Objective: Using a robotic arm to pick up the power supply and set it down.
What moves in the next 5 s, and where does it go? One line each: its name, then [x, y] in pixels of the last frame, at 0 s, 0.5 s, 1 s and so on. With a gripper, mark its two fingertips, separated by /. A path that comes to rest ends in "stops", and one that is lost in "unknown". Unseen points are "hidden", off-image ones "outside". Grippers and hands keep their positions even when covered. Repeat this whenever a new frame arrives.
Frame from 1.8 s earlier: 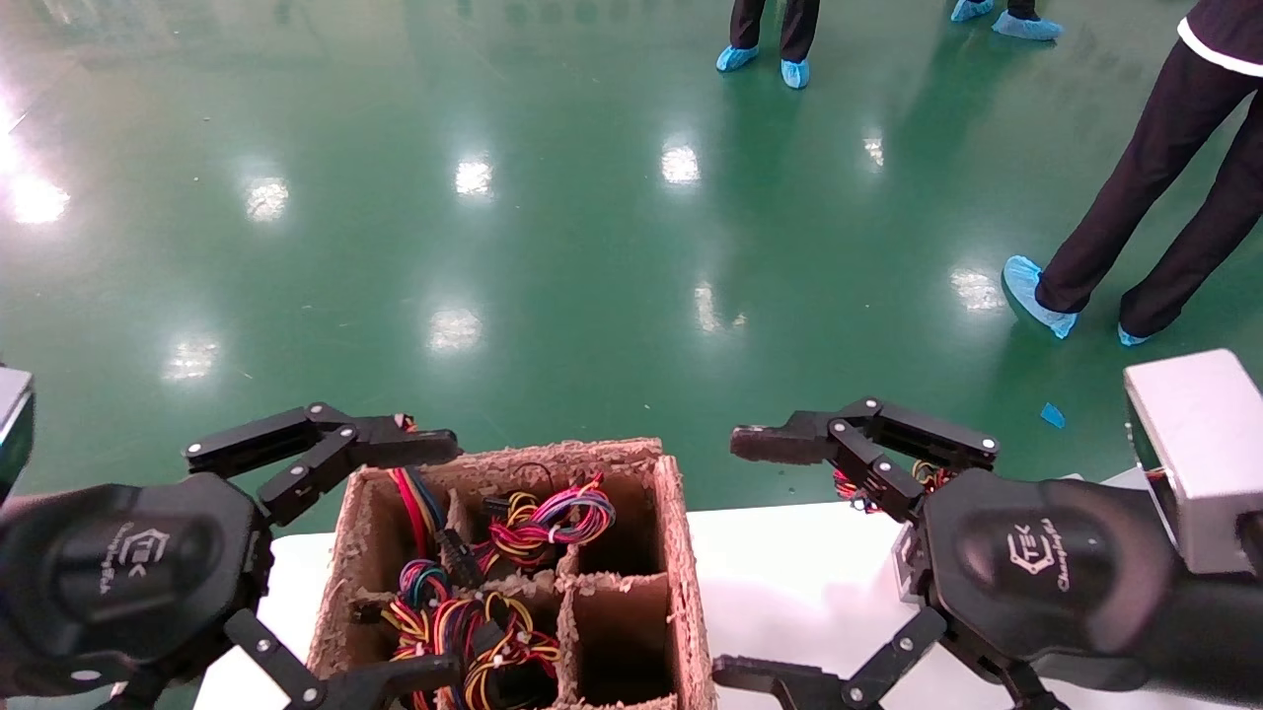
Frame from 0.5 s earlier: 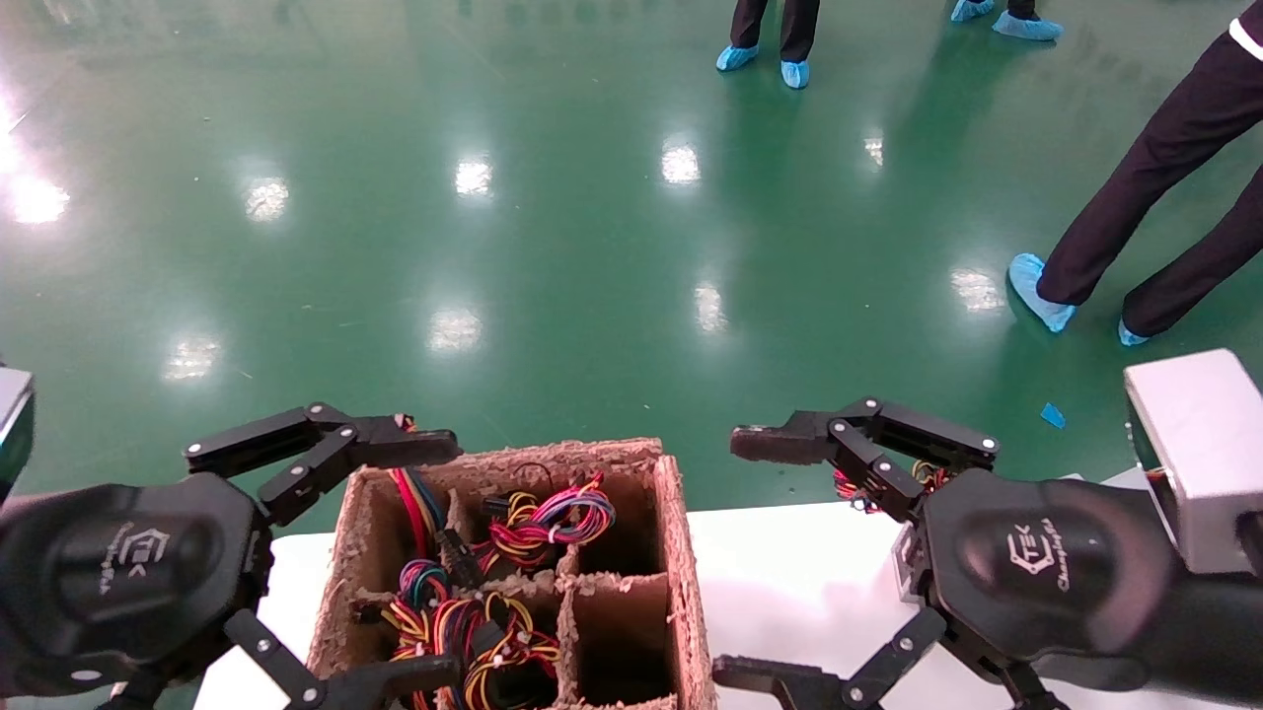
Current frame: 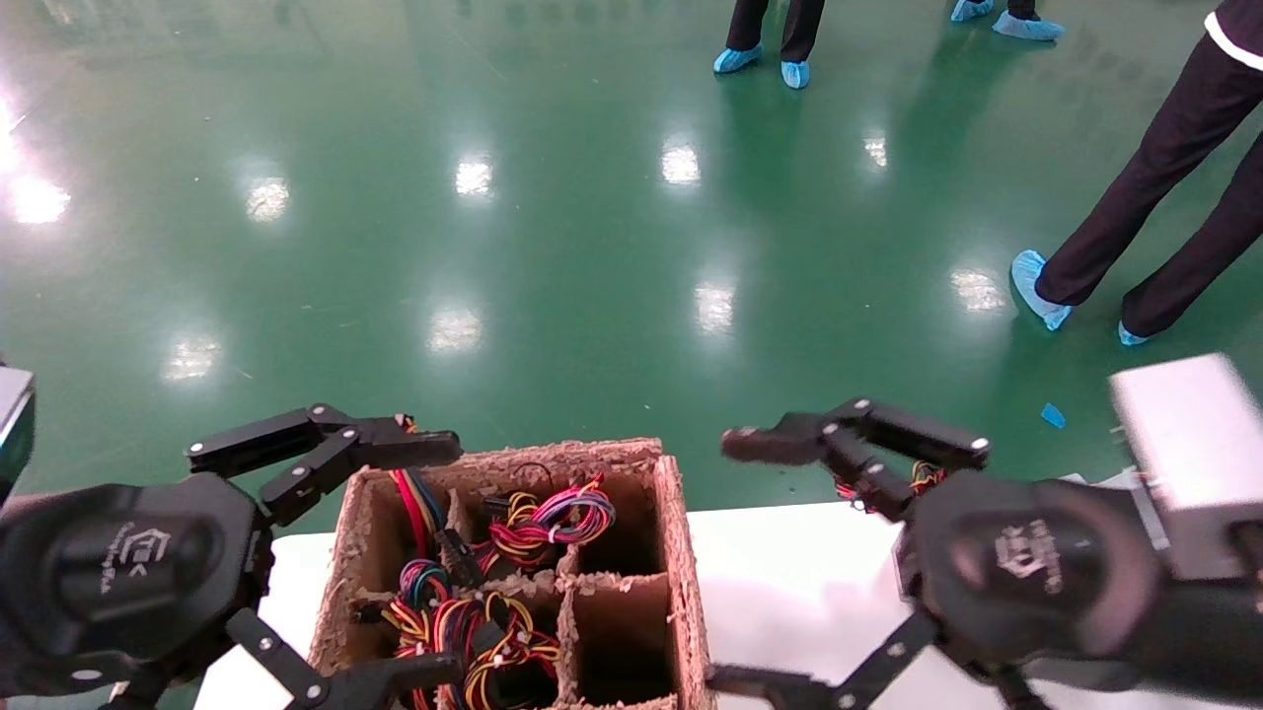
grey power supply with coloured cables: [529, 560] [529, 560] [529, 560] [529, 560] [529, 560] [524, 537] [568, 368] [717, 264] [898, 368] [1100, 533] [1204, 661]
robot's left gripper: [452, 671]/[455, 458] [465, 649]/[466, 471] [485, 600]/[484, 506] [492, 563]/[491, 538] stops
robot's right gripper: [732, 641]/[743, 475] [637, 564]/[667, 460] [580, 551]/[615, 470] [571, 556]/[599, 491] [573, 563]/[587, 531] [556, 494]/[560, 485] [610, 232]/[613, 228] [830, 54]/[832, 52] [1064, 198]/[1066, 196] outside outside

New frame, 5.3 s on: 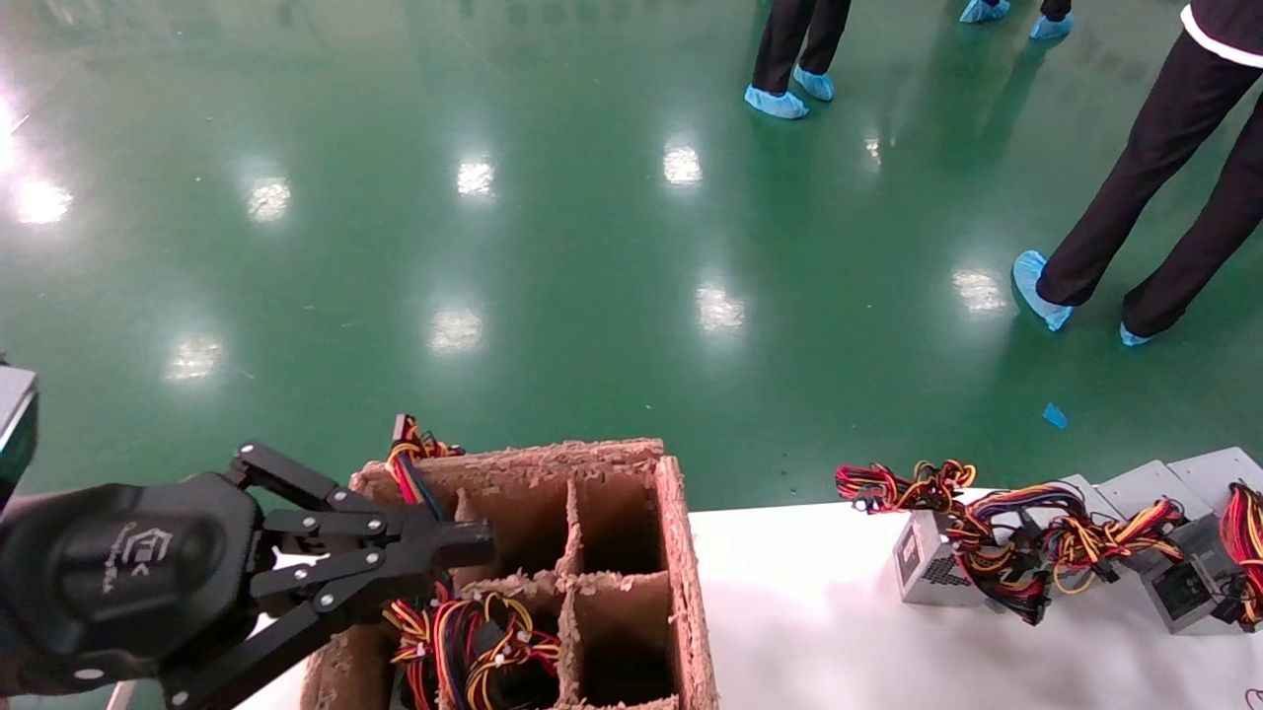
grey power supply with coloured cables: hidden hidden hidden [1173, 678] [1176, 660] [1179, 648] [1162, 638] [1160, 649] [1164, 654] stops

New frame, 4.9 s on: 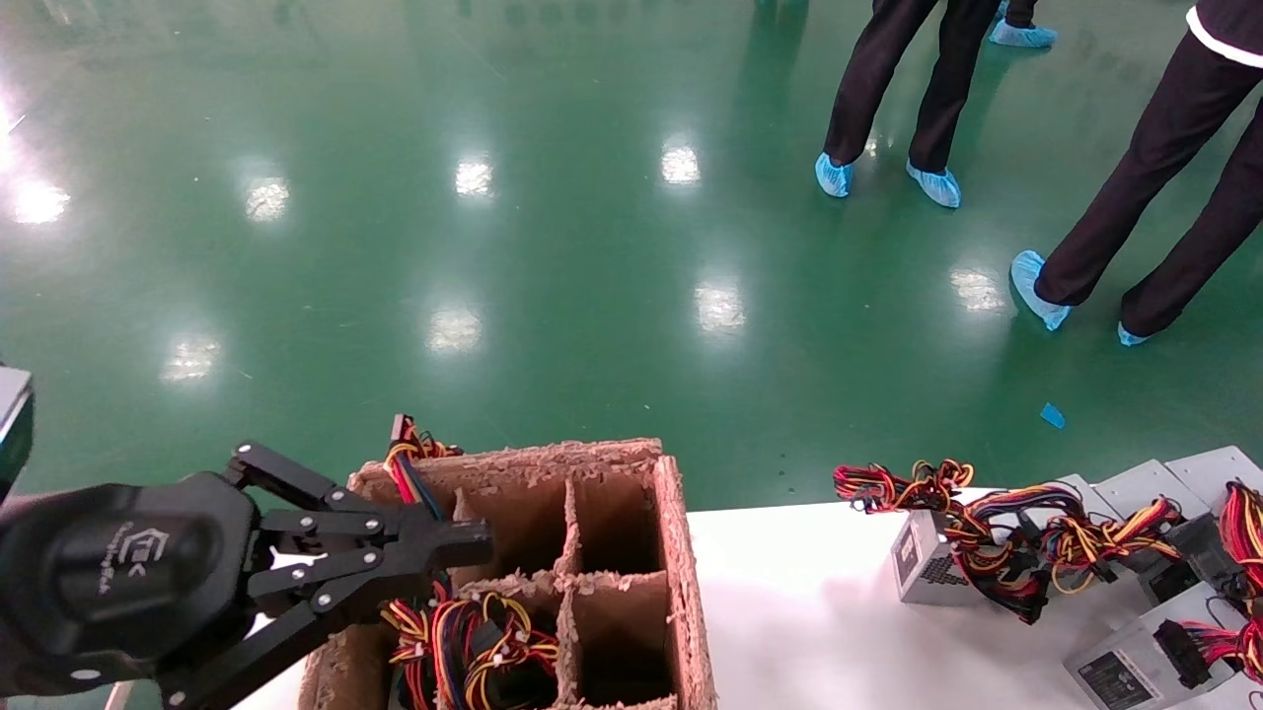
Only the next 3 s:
robot's left gripper: [492, 555]/[492, 545] [492, 555]/[492, 544] [492, 556]/[491, 543] [490, 578]/[489, 523] [475, 627]/[474, 484] [456, 663]/[458, 461] [451, 671]/[453, 457]
robot's right gripper: outside [1113, 492]/[1165, 452] [955, 485]/[994, 412] [832, 537]/[859, 417] [757, 641]/[766, 467] stops

